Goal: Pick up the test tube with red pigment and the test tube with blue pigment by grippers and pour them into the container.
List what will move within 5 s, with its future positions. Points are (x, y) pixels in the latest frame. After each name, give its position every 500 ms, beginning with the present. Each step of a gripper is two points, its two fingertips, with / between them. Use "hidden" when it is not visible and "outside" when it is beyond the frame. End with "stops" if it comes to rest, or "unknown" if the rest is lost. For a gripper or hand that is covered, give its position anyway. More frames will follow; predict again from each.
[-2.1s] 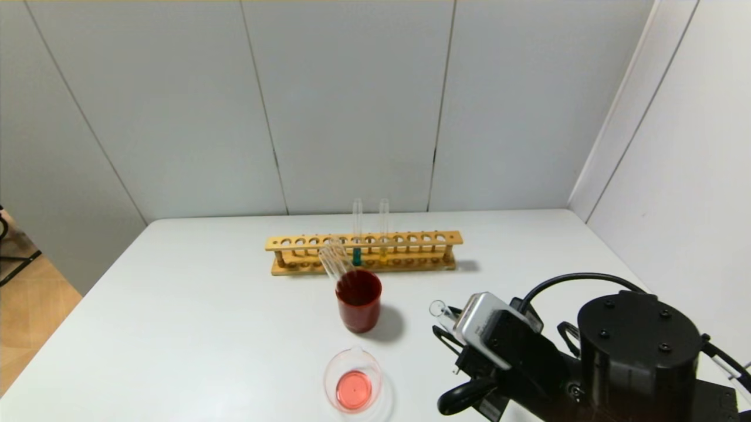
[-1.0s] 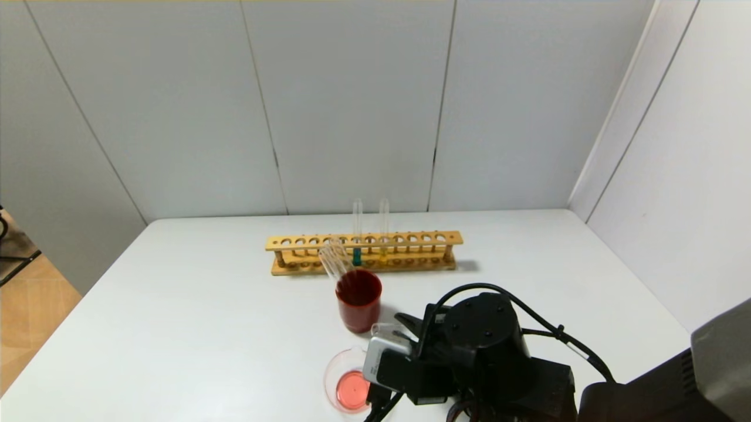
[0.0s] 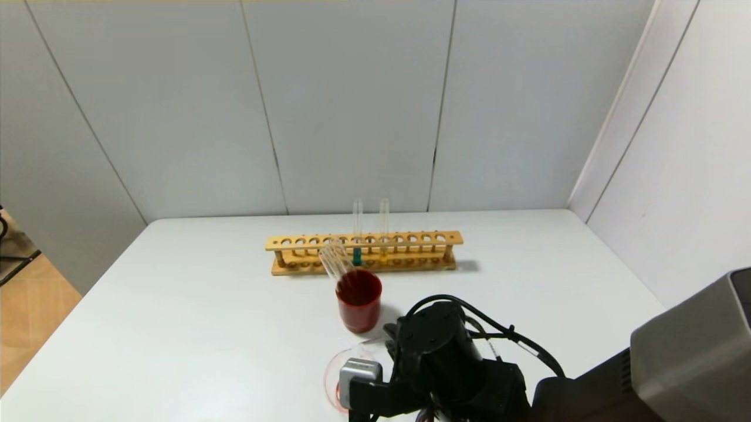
glass test tube with blue pigment: (414, 339) (412, 336) (415, 334) (410, 331) (404, 328) (406, 326) (408, 324) (406, 324) (406, 342) (402, 297) (398, 251)
robot's right gripper: (389, 338)/(389, 327) (393, 340)/(392, 329) (399, 336)/(397, 326) (387, 333)/(384, 323) (385, 335)/(381, 326) (390, 334)/(386, 324) (395, 333)/(390, 324) (386, 326)/(382, 316) (393, 351)/(394, 339) (368, 306)/(377, 298) (400, 214)/(410, 211)

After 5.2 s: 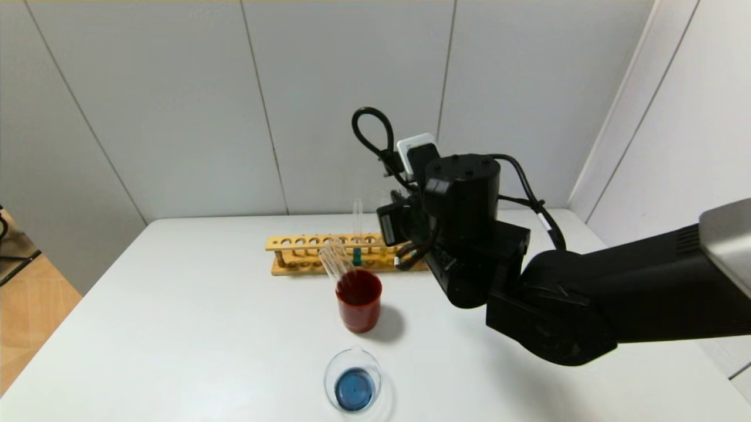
glass test tube with blue pigment: (397, 233) hidden hidden hidden hidden hidden hidden (351, 279) stops
robot's right gripper: (398, 190)/(409, 187) (379, 187)/(389, 185) (361, 206)/(371, 204) (341, 219)/(351, 218) (342, 238)/(352, 236) (341, 249)/(355, 246) (325, 248)/(374, 237) (365, 175)/(428, 165) (607, 37)/(715, 24) outside outside

